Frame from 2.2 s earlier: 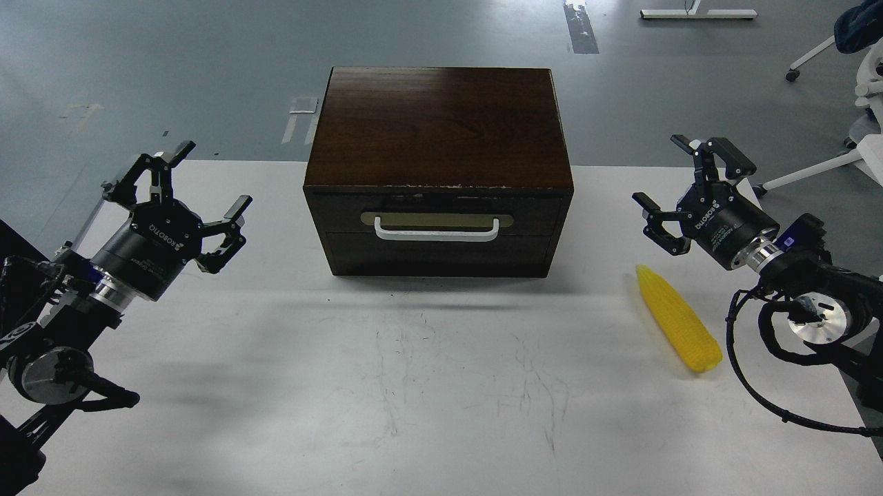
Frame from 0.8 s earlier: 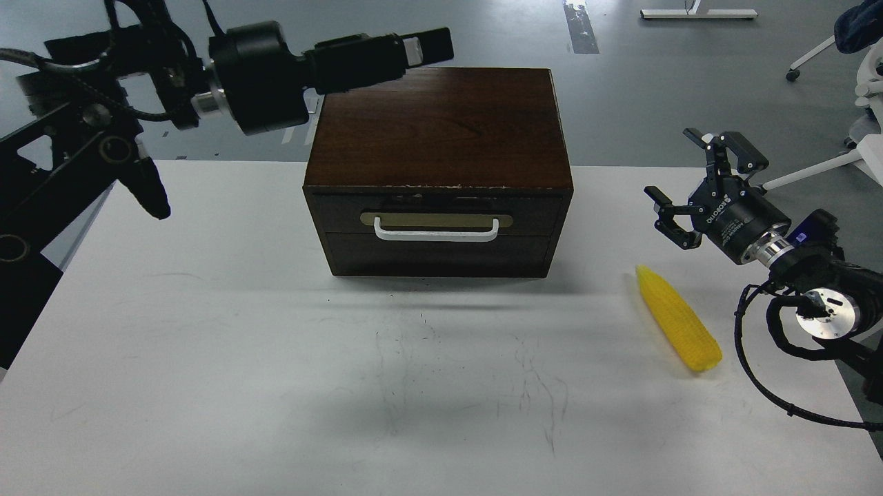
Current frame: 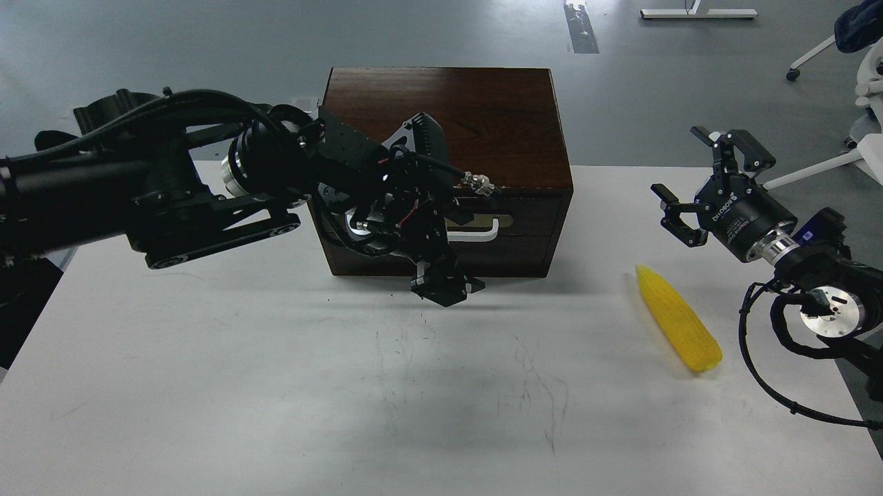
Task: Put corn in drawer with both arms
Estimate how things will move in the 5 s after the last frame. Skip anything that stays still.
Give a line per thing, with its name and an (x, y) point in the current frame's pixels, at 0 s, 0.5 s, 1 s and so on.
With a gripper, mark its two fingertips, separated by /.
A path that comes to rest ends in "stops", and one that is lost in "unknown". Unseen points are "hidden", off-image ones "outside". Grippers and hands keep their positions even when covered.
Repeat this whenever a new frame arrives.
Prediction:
wooden drawer with white handle: (437, 216) (437, 216) (437, 216) (437, 216) (438, 223) (442, 235) (444, 246) (446, 246) (445, 250) (438, 257) (438, 259)
robot's left gripper: (478, 287)/(468, 225) (458, 279)/(449, 219) (451, 283)/(441, 224) (441, 286)/(430, 229) (442, 320)/(436, 261) (450, 367)/(453, 301) (449, 384)/(454, 316) (438, 373)/(447, 306) (450, 379)/(467, 312) (453, 383)/(472, 315) (503, 315)/(505, 234)
robot's right gripper: (696, 130)/(657, 183) (695, 134)/(657, 186) (695, 137)/(657, 189) (694, 145)/(657, 197) (694, 146)/(657, 198) (696, 150)/(659, 201) (696, 150)/(659, 201) (696, 150)/(659, 201) (695, 150)/(658, 201) (689, 154)/(653, 205) (689, 154)/(653, 205)

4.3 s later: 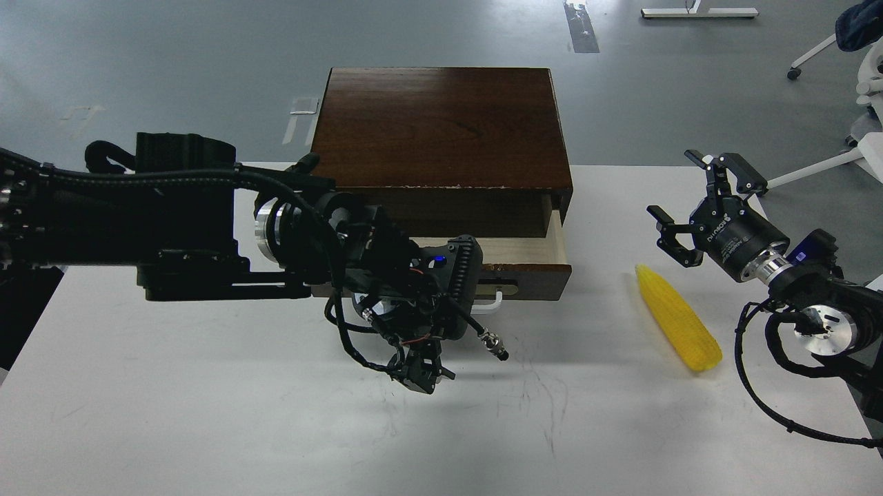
yellow corn cob: (679, 320) (679, 320) (679, 320) (679, 320) (679, 320) (679, 320) (679, 313) (671, 187) (485, 158) (417, 229) (423, 231)
robot's left gripper: (449, 383)/(467, 316) (489, 355)/(502, 278) (479, 194)/(449, 169) (238, 32)/(275, 105) (181, 64)/(224, 129) (195, 67)/(237, 132) (204, 69)/(245, 134) (210, 69)/(252, 133) (212, 61)/(255, 127) (206, 57)/(250, 123) (206, 57)/(251, 122)
robot's right gripper: (689, 154)/(653, 204) (689, 155)/(653, 205) (693, 153)/(656, 204) (702, 166)/(689, 217) (698, 275)/(737, 281) (681, 323)/(720, 314) (675, 329)/(675, 329) (674, 197)/(676, 196) (484, 181)/(485, 179) (433, 249)/(436, 236) (433, 265)/(447, 213)

